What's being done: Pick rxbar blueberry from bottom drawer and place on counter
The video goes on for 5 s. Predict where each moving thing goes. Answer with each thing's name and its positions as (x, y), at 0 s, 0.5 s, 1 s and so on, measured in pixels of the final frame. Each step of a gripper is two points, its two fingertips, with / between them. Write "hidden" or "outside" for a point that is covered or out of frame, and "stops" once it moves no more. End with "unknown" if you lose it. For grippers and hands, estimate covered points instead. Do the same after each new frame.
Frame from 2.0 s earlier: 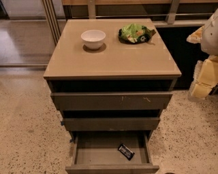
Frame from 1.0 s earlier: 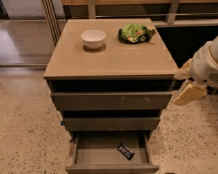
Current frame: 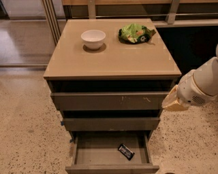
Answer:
robot gripper: (162, 104)/(163, 108) (162, 111)/(162, 114) (156, 127)/(157, 130) (151, 139)/(152, 142) (150, 142)/(150, 144) (146, 144)/(146, 146) (139, 145)/(139, 147) (137, 146)/(137, 148) (137, 147)/(137, 149) (135, 148)/(135, 150) (133, 148)/(132, 151)

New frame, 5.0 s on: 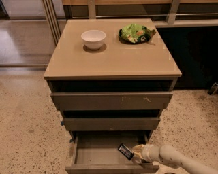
robot gripper: (133, 148)/(132, 151) (131, 147)/(130, 150) (131, 147)/(130, 150) (133, 145)/(129, 154) (137, 139)/(127, 161) (132, 142)/(125, 156) (130, 143)/(123, 157) (128, 145)/(122, 158) (128, 145)/(122, 157) (127, 147)/(122, 156) (125, 148)/(121, 156)

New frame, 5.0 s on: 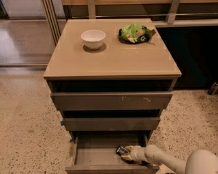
dark blue rxbar snack bar: (125, 153) (125, 154) (124, 155) (123, 154) (122, 149) (122, 145) (121, 145) (121, 139) (120, 133) (119, 125) (120, 114)
robot gripper: (125, 148)/(121, 156) (124, 148)/(121, 157) (123, 149)/(122, 159) (121, 148)/(122, 160) (119, 143)/(120, 155) (118, 138)/(119, 151) (118, 139)/(119, 151) (117, 132)/(117, 145) (116, 124)/(116, 139) (115, 116)/(116, 131) (116, 105)/(117, 121)

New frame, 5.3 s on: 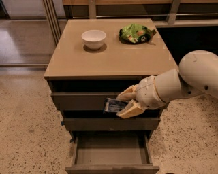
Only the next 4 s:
dark blue rxbar snack bar: (121, 107) (124, 101) (128, 89) (133, 75) (135, 66) (133, 65) (131, 65) stops
robot gripper: (116, 99)/(117, 114) (120, 92)/(119, 107) (126, 80)/(123, 94) (132, 66)/(128, 80) (135, 58)/(130, 70) (133, 57)/(129, 69) (131, 56)/(127, 68) stops

